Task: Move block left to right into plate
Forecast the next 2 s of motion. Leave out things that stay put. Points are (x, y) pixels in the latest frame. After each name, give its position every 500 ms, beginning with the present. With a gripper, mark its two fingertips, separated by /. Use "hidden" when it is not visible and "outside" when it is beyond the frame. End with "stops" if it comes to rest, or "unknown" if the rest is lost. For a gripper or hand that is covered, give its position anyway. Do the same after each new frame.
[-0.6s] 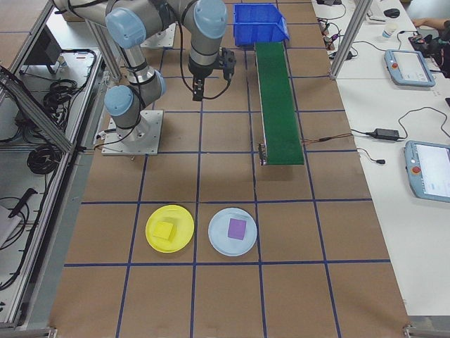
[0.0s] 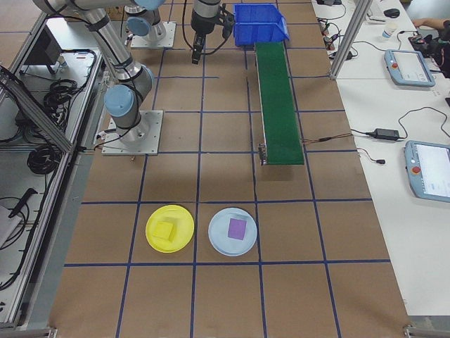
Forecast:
robot's right gripper: (200, 45)/(196, 63) (216, 33)/(213, 47) (237, 28)/(235, 43) stops

